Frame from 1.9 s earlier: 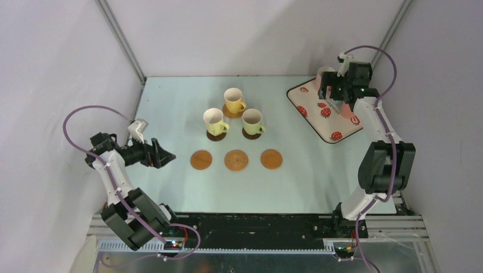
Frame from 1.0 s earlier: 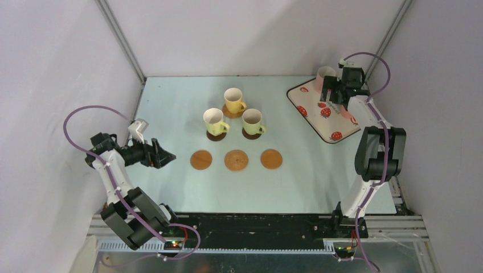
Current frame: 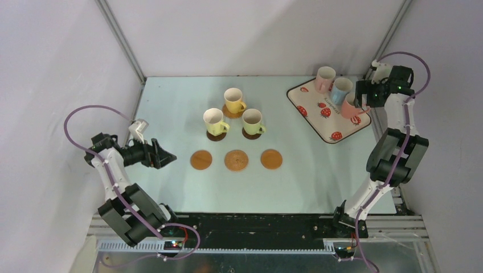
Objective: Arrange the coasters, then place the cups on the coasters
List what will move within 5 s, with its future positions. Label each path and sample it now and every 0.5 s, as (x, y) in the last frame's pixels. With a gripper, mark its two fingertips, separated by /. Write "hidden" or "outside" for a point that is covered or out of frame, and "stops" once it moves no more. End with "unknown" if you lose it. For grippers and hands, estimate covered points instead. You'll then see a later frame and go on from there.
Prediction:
light blue mug: (340, 90) (340, 90) hidden hidden hidden hidden hidden hidden (286, 77) (225, 118) (204, 142)
right gripper: (357, 106)/(371, 107) (321, 92)/(335, 93) (321, 95)/(331, 97) (324, 94)/(331, 96) (326, 95)/(331, 96) (327, 95)/(331, 96) (319, 90)/(323, 93) (311, 86)/(315, 89) (292, 91)/(295, 94) (235, 125)/(238, 128) (213, 146)/(216, 150)

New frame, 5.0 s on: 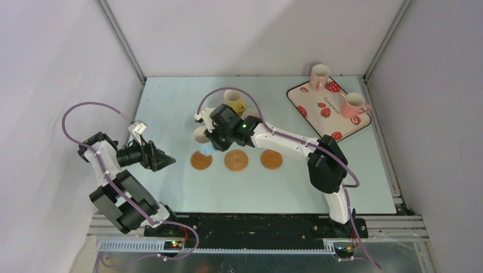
light blue mug: (205, 141) (199, 148) stops
right gripper: (214, 146)/(217, 149) (208, 152)/(211, 156) (207, 155)/(210, 158) (207, 155)/(210, 158) (205, 155)/(211, 161) (195, 155)/(212, 167) (231, 125)/(244, 137) (295, 109)/(311, 107) (347, 103)/(362, 106) (355, 98)/(371, 107) (356, 95)/(371, 108)

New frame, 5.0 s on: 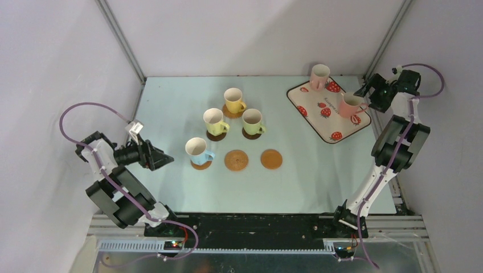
salmon pink mug: (350, 105) (344, 103) (339, 101) (339, 101) (339, 101) (339, 101) (338, 100) (337, 99) (337, 99) (329, 95) (302, 78)
right gripper: (356, 95)/(371, 108) (349, 99)/(364, 112) (336, 103)/(352, 110) (338, 101)/(354, 107) (335, 100)/(351, 106) (336, 103)/(350, 108) (339, 106)/(347, 109) (338, 107)/(343, 109) (339, 108)/(342, 110) (331, 106)/(335, 109) (309, 94)/(313, 99)

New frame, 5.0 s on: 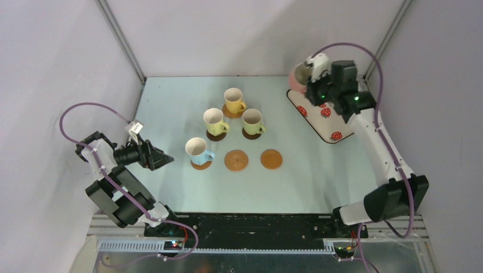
salmon pink mug: (301, 78) (250, 144) (238, 156) (237, 156) (236, 157) (236, 155) stops
right gripper: (308, 94)/(312, 98) (259, 149)/(262, 152) (247, 159)/(250, 163) (246, 159)/(249, 163) (244, 160)/(247, 164) (243, 159)/(246, 162) (242, 158)/(245, 162) (242, 159)/(245, 163) (241, 159)/(244, 163) (239, 158)/(244, 163) (233, 159)/(252, 172)

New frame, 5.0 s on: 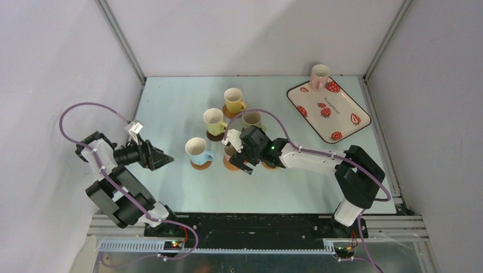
pale pink mug: (319, 77) (319, 77) (319, 77) (319, 77) (319, 77) (319, 77) (316, 77) (311, 76) (305, 82) (290, 111) (281, 138)
right gripper: (230, 161)/(250, 174) (259, 143)/(277, 151) (289, 125)/(304, 128) (307, 109)/(319, 110) (309, 99)/(320, 100) (312, 89)/(321, 91) (313, 86)/(319, 88) (312, 87)/(317, 89) (310, 93)/(313, 96) (297, 120)/(301, 123) (289, 145)/(292, 148)

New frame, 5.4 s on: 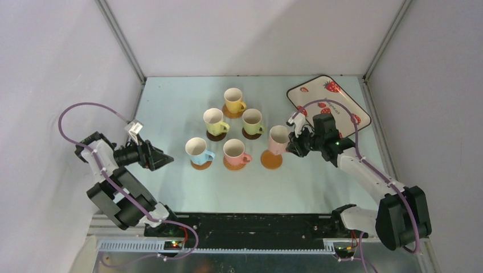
pale pink mug: (280, 140) (276, 146) (274, 150) stops
left gripper: (174, 158)/(171, 161) (174, 158)/(171, 161) (174, 158)/(171, 161) (174, 158)/(171, 161) (174, 158)/(171, 161) (174, 158)/(171, 161) (174, 158)/(171, 161) (174, 158)/(171, 161) (174, 158)/(171, 161) (174, 158)/(171, 161) (163, 152)/(160, 155)
right gripper: (288, 148)/(291, 151) (285, 152)/(287, 155) (283, 155)/(285, 158) (283, 155)/(285, 158) (281, 155)/(284, 158) (281, 155)/(284, 158) (281, 156)/(284, 159) (283, 155)/(286, 158) (290, 147)/(296, 155) (297, 140)/(307, 152) (311, 131)/(324, 138)

